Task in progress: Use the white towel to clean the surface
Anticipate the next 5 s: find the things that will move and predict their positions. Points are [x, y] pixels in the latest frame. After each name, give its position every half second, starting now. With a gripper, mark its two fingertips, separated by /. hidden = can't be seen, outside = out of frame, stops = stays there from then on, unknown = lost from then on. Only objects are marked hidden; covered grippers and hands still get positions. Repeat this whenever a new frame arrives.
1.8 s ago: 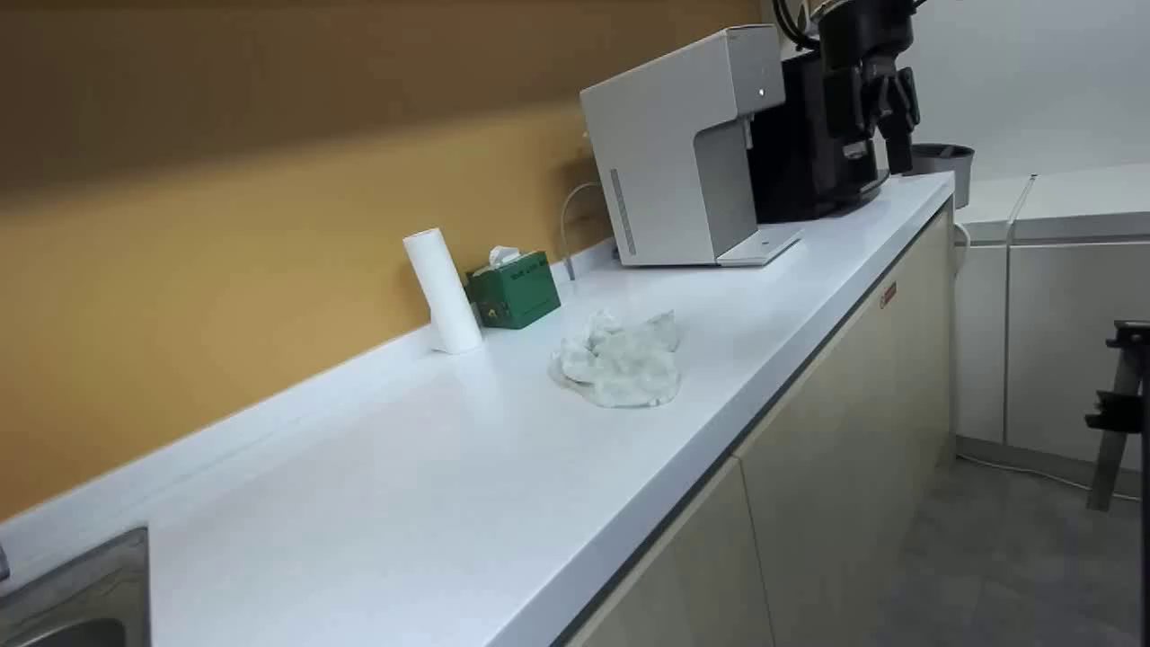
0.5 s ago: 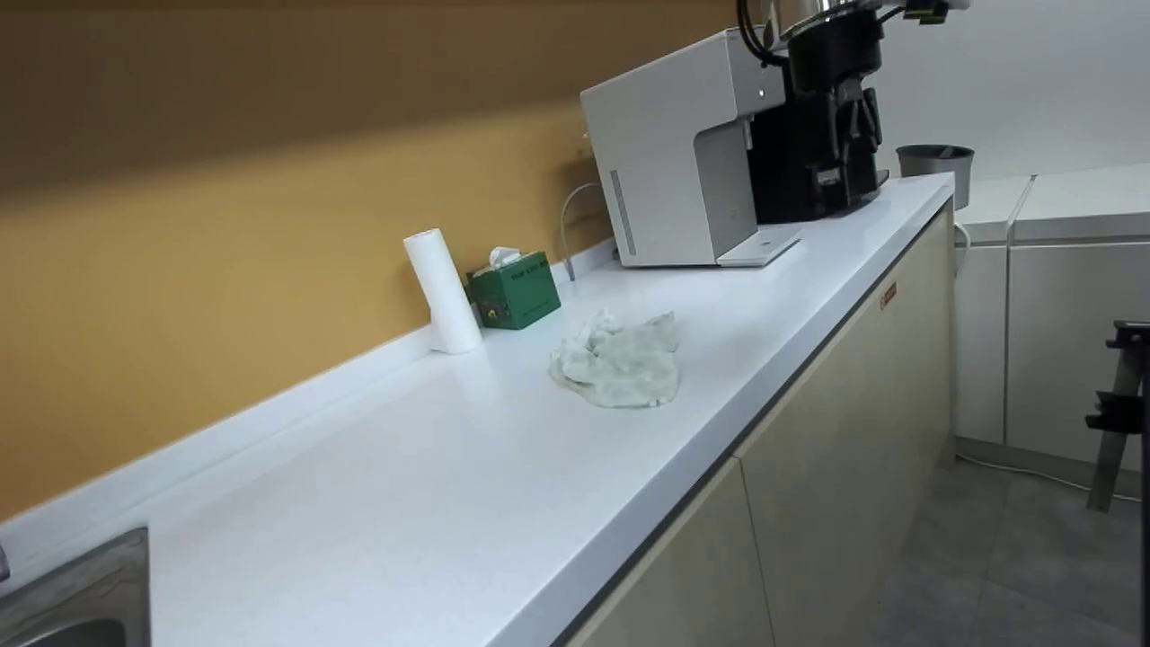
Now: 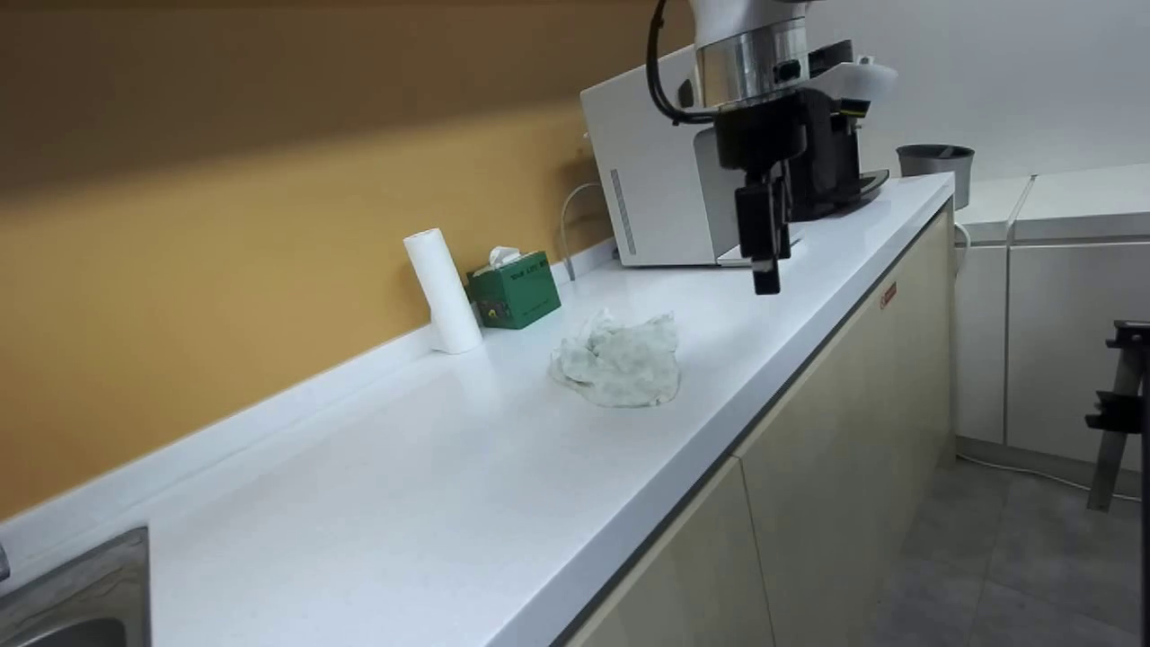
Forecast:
gripper: [779, 256]/[770, 287] [726, 300]/[717, 341] [712, 292]/[693, 334] [665, 229]/[632, 272] [673, 277]/[646, 342] [675, 368]/[629, 425] [618, 351]/[556, 386] [615, 355]/[553, 390] [594, 325]/[532, 351] [607, 322]/[552, 348] [579, 350]/[541, 365]

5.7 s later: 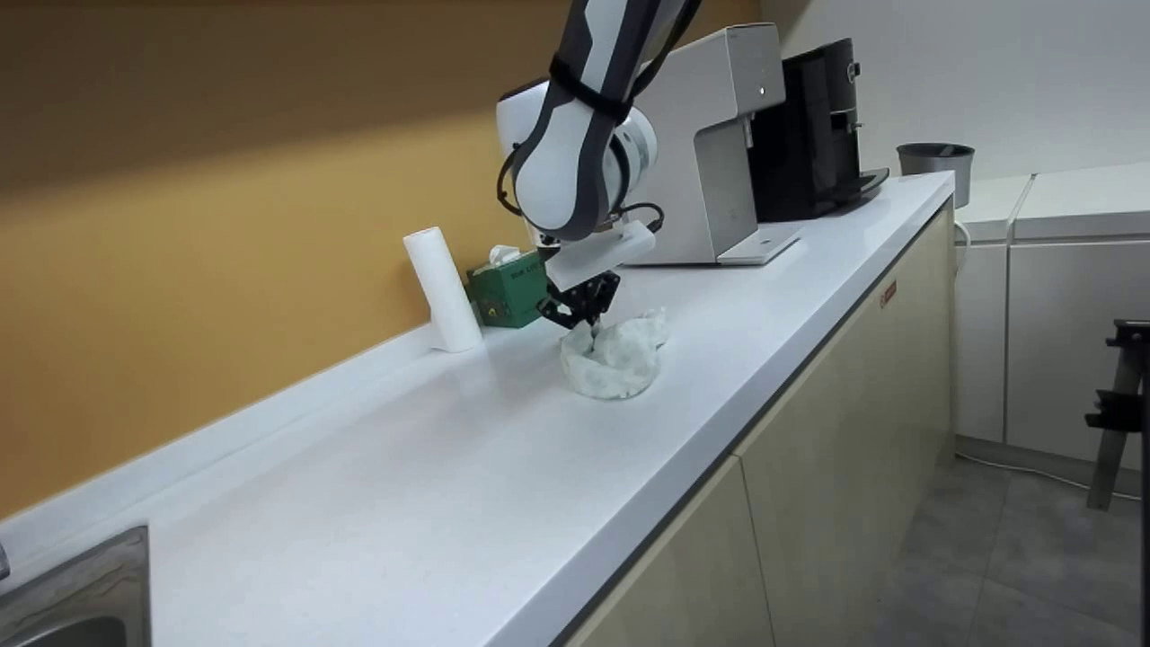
white towel: [613, 356] [649, 323] [658, 333] [648, 366] [644, 382] [622, 389] [583, 397] [559, 387] [579, 350] [629, 317] [654, 338]
gripper: [592, 340]/[590, 340] [660, 287]/[659, 288] [676, 320]/[674, 321] [667, 361]/[665, 362] [665, 371]/[663, 372] [638, 374]/[636, 375] [592, 380]/[590, 381] [561, 373]/[559, 374] [604, 320]/[603, 320] [663, 292]/[661, 292] [705, 334]/[704, 335]

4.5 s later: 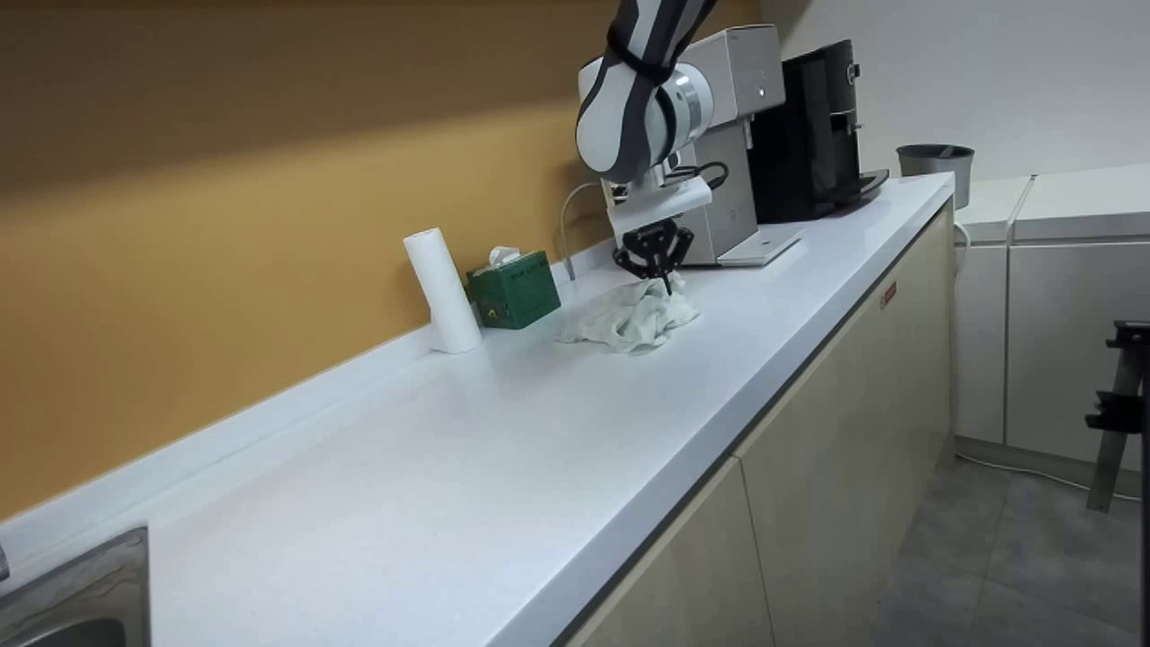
white towel: [632, 315] [655, 341] [667, 381] [651, 375] [631, 336] [624, 339] [616, 343] [604, 357] [608, 351] [657, 313] [683, 299]
gripper: [667, 293]/[665, 293] [707, 336]/[706, 337] [730, 375]/[728, 376] [694, 362]/[692, 363] [661, 320]/[659, 320] [647, 312]/[645, 312] [616, 332]/[614, 332] [599, 352]/[597, 352] [610, 340]/[608, 340] [690, 288]/[689, 288] [728, 276]/[726, 276]

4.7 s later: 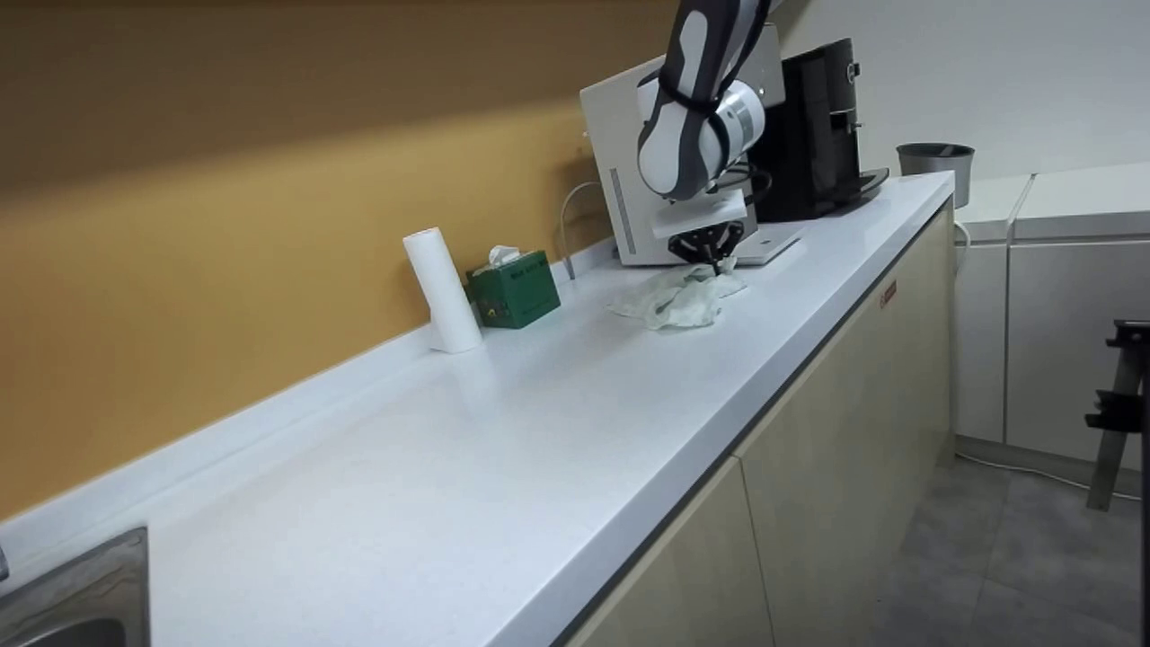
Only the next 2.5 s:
white towel: [681, 297] [684, 300] [655, 338] [624, 378] [600, 390] [578, 399]
gripper: [716, 276]/[715, 277] [720, 285]/[718, 285] [685, 336]/[683, 336] [688, 363]/[672, 372] [639, 349]/[588, 370] [584, 304]/[521, 321]

